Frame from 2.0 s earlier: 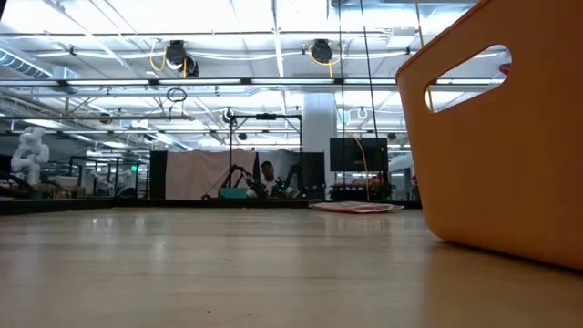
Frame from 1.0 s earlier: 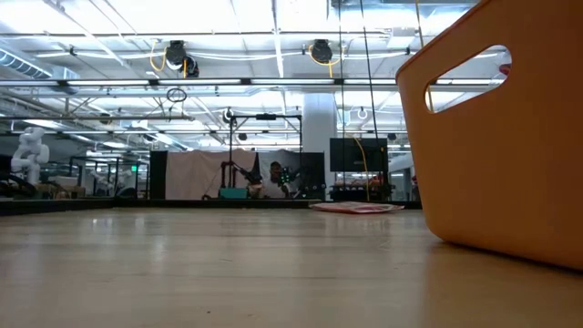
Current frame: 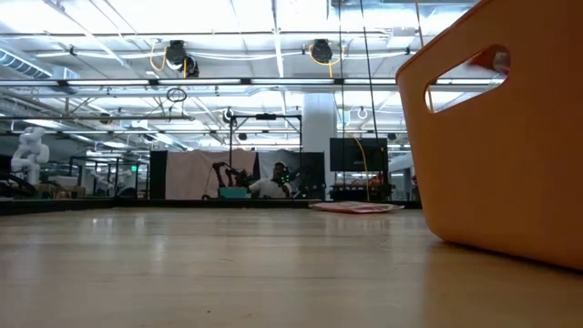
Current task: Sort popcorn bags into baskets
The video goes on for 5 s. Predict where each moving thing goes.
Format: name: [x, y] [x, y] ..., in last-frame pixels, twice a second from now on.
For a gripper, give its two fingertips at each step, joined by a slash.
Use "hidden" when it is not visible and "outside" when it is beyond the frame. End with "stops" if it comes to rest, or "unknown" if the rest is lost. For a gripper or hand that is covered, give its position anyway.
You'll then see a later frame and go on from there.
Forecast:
red popcorn bag: [506, 44] [508, 84] [508, 98] [512, 102] [512, 102] [514, 102] [514, 102] [533, 89] stops
robot's left gripper: outside outside outside outside outside outside outside outside [332, 70]/[363, 59] [335, 75]/[367, 61] [338, 99]/[365, 94]
robot's right gripper: outside outside outside outside outside/[577, 41] outside [514, 85]/[512, 85] [513, 51]/[512, 51] [407, 66]/[407, 66] [379, 131]/[379, 131] [382, 156]/[387, 157]

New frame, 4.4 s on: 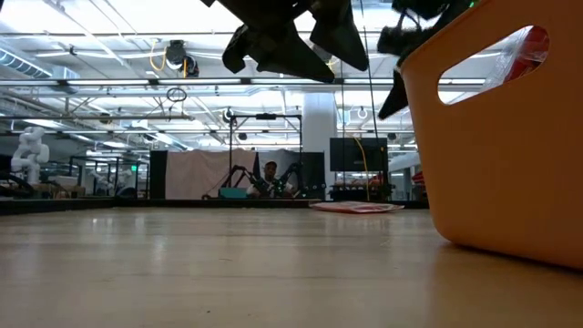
red popcorn bag: [357, 207] [357, 207] [357, 207] [357, 207] [357, 207] [356, 207] [352, 207] [340, 195] [331, 186] [328, 183] [326, 181]
robot's left gripper: [334, 76]/[365, 63] [333, 87]/[361, 81] [348, 106]/[375, 97] [353, 96]/[381, 84] [355, 91]/[384, 77] [357, 88]/[387, 72] [358, 85]/[389, 68] [322, 110]/[347, 109] [307, 136]/[332, 153] [314, 147]/[333, 165] [317, 156]/[333, 176]
robot's right gripper: [377, 122]/[377, 122] [382, 146]/[385, 148] [377, 186]/[390, 186] [372, 200]/[386, 200] [379, 205]/[391, 205] [388, 222]/[400, 221] [387, 223]/[388, 223] [370, 188]/[370, 188] [362, 170]/[362, 170] [359, 165]/[359, 165] [354, 157]/[354, 157]

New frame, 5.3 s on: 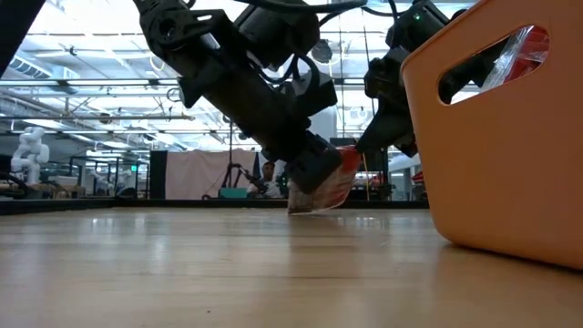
red popcorn bag: [324, 179] [354, 140] [383, 101] [407, 69] [411, 67] [419, 59] [448, 26] [502, 11] [511, 46] [507, 85] [510, 96]
robot's left gripper: [322, 169]/[328, 175] [338, 150]/[342, 153] [378, 55]/[383, 55] [391, 26]/[395, 25] [398, 22]/[402, 20] [388, 20]/[402, 13] outside outside outside [337, 5]/outside [340, 7]/outside
robot's right gripper: [354, 155]/[354, 155] [377, 84]/[373, 96] [467, 49]/[439, 64] [448, 50]/[422, 53] [423, 73]/[409, 73] [420, 61]/[417, 62] [468, 29]/[464, 31] outside outside outside outside

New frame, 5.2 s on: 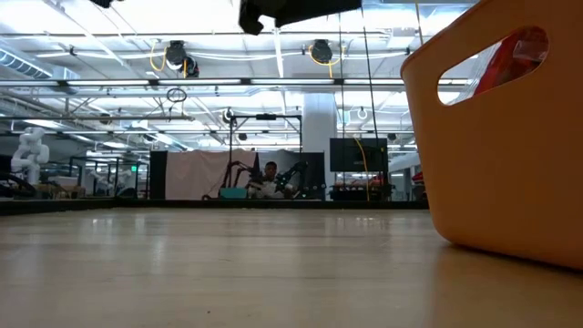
robot's left gripper: outside [387, 13]/[395, 8] [327, 22]/[329, 19] [266, 37]/[267, 34] [224, 59]/[223, 57] [187, 59]/[185, 56] [162, 54]/[158, 52] [151, 57]/[147, 55] [150, 51]/[146, 48] [154, 70]/[151, 68] [156, 78]/[153, 76]
robot's right gripper: outside outside outside [533, 18]/[533, 18] [539, 49]/[539, 49] [539, 52]/[539, 52] [510, 64]/[510, 64] [490, 67]/[490, 67] [457, 84]/[457, 84] [451, 90]/[451, 90] [451, 84]/[451, 84]

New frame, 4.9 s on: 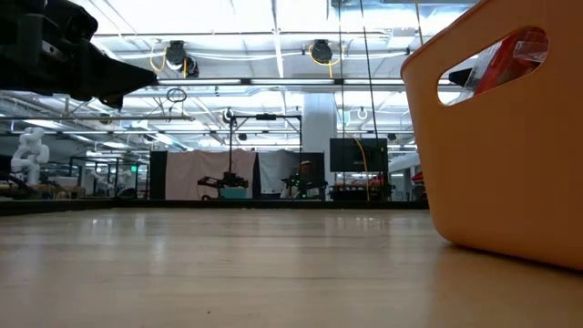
robot's left gripper: [157, 77]/[155, 75] [145, 76]/[143, 75] [143, 83]/[140, 81] stops

